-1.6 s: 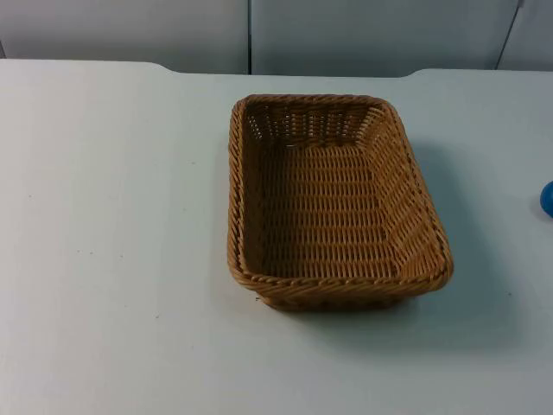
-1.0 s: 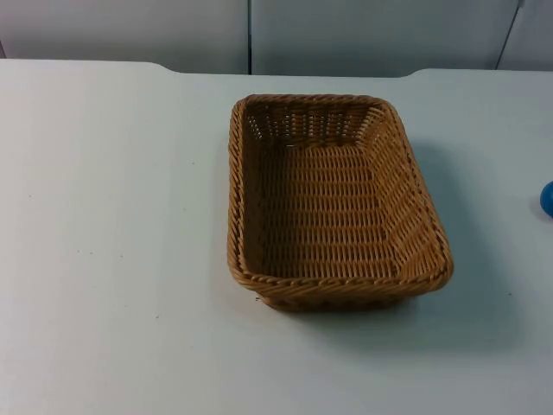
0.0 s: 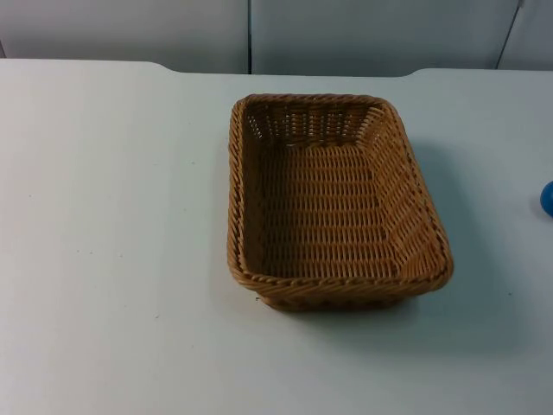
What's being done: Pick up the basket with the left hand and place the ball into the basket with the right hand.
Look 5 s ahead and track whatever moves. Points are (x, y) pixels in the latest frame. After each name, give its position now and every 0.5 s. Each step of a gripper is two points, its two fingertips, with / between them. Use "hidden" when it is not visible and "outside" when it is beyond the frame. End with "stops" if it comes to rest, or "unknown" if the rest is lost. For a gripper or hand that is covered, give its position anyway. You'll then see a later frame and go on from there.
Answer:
brown wicker basket: (333, 205) (333, 205) (333, 205) (333, 205) (340, 205) (353, 209) (341, 184) (331, 173) (327, 185) (324, 197) (320, 206)
left gripper: outside outside outside (222, 194)/(289, 177) (247, 199)/(282, 189) (261, 195)/(275, 189) (250, 161)/(264, 156) (235, 148)/(250, 142) (223, 163)/(238, 156) (210, 179)/(226, 171) (205, 188)/(221, 180)

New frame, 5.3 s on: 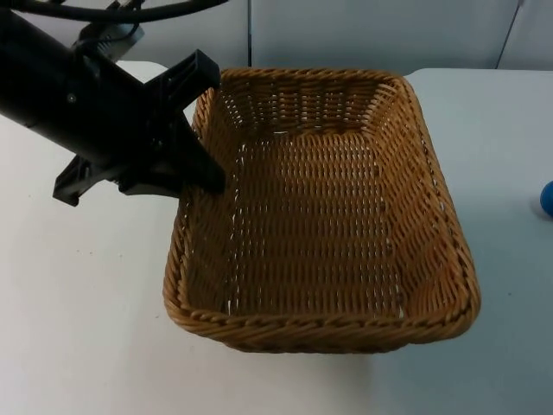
brown wicker basket: (317, 213) (316, 216) (315, 220) (312, 220) (311, 220) (309, 219) stops
right gripper: outside outside outside outside outside outside (546, 172)/(551, 163) outside outside outside (304, 128)/(309, 100)

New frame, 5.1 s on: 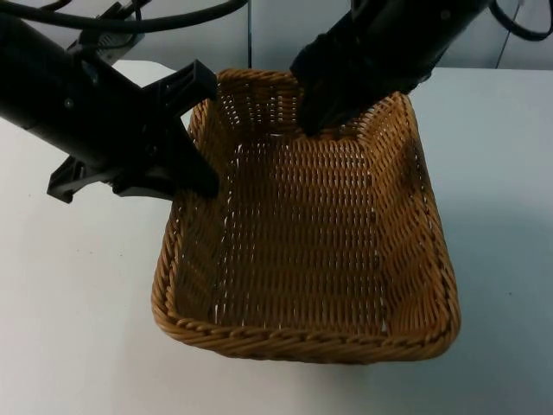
brown wicker basket: (306, 218) (305, 217) (304, 218) (303, 219) (301, 217) (299, 215) (293, 227) (292, 241) (313, 238) (324, 239) (327, 241)
blue ball: hidden hidden hidden hidden hidden (307, 166) (302, 180) (305, 199) (351, 197) (366, 195) (369, 201)
left gripper: (198, 197)/(213, 189) (197, 197)/(213, 189) (197, 197)/(212, 189) (196, 197)/(212, 189) (195, 196)/(210, 188) (193, 195)/(209, 187) (191, 208)/(207, 200) (194, 224)/(209, 217) (219, 227)/(233, 219) (230, 228)/(244, 220) (225, 247)/(268, 217)
right gripper: (304, 128)/(309, 100) (296, 173)/(296, 144) (292, 193)/(291, 163) (285, 188)/(288, 158) (298, 163)/(302, 134) (316, 132)/(322, 106) (377, 122)/(382, 99) (417, 105)/(421, 85) (427, 101)/(430, 80) stops

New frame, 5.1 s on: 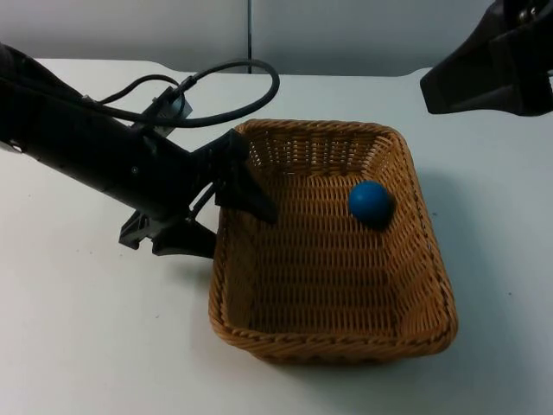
left gripper: (223, 252)/(274, 216) (199, 226)/(251, 195) (136, 160)/(197, 137) outside outside outside outside outside outside outside outside

